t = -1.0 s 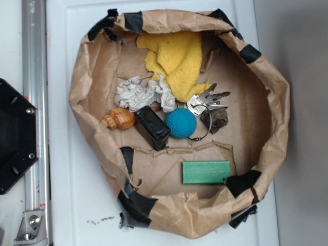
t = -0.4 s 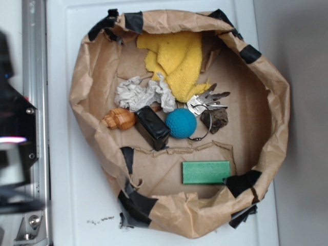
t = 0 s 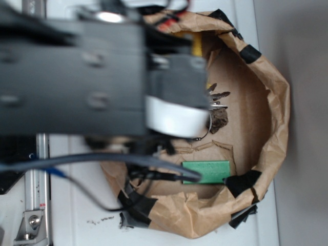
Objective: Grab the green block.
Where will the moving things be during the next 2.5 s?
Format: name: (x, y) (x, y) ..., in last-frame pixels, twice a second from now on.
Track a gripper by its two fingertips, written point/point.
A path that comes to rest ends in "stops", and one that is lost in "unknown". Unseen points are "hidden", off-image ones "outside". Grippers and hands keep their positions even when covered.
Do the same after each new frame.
black robot gripper: (126, 59)/(123, 128) (186, 90)/(182, 145) (211, 145)/(201, 194) (203, 144)/(198, 191) (206, 158)/(201, 183) (199, 112)/(191, 142)

